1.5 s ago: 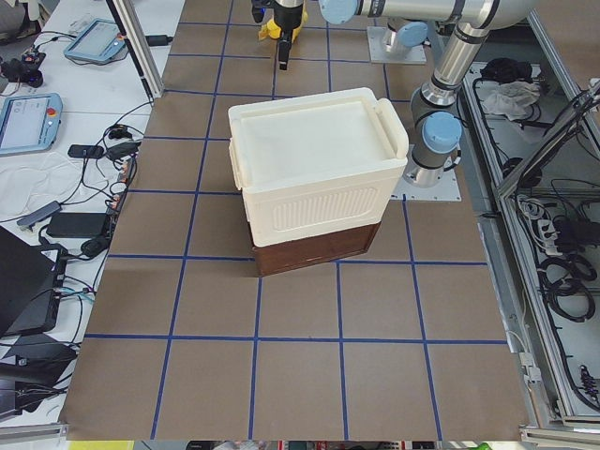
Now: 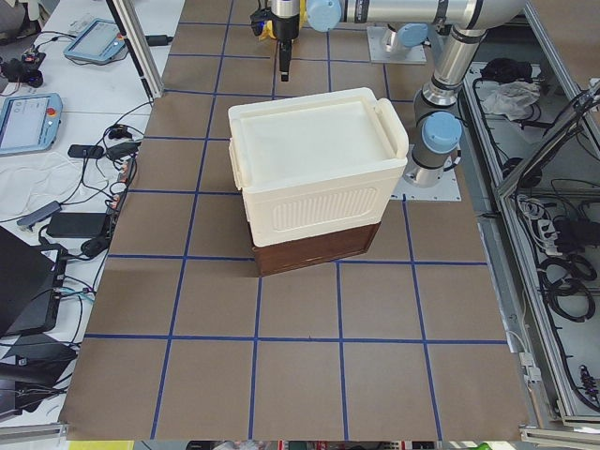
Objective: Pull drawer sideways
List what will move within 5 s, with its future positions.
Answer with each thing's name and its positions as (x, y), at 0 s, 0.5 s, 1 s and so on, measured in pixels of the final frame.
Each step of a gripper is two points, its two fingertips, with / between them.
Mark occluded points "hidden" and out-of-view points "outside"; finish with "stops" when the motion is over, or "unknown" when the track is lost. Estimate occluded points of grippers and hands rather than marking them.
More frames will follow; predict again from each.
black two-finger gripper: (284, 81)/(284, 75) (284, 92)/(284, 86) (285, 104)/(285, 97) (285, 114)/(285, 108) (284, 121)/(284, 115) (282, 128)/(282, 122) (281, 136)/(281, 129) (280, 143)/(280, 137) (279, 151)/(279, 144) stops

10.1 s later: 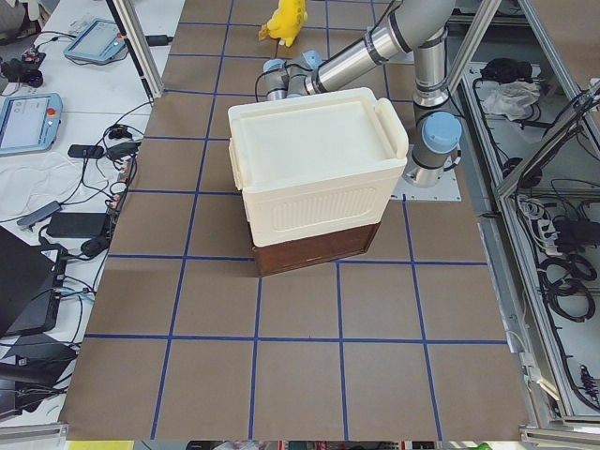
black two-finger gripper: (281, 154)/(281, 147) (281, 151)/(281, 145) (281, 149)/(281, 143) (281, 147)/(281, 140) (281, 144)/(281, 137) (280, 141)/(280, 134) (281, 138)/(281, 132) stops

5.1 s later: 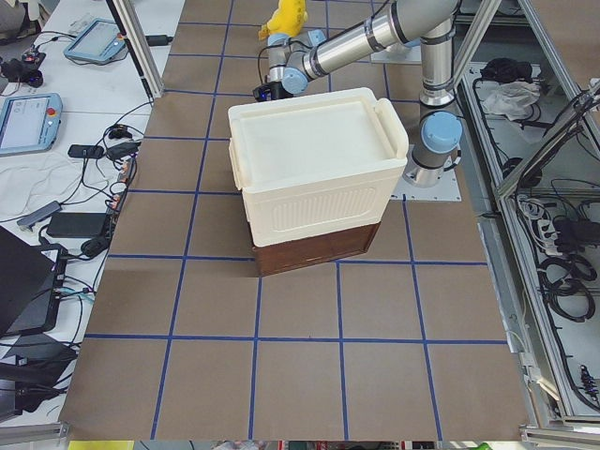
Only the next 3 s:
black two-finger gripper: (282, 133)/(282, 127) (284, 111)/(284, 105) (286, 90)/(286, 85) (288, 78)/(287, 72) (289, 66)/(289, 60) (290, 57)/(289, 52) (288, 57)/(288, 52)

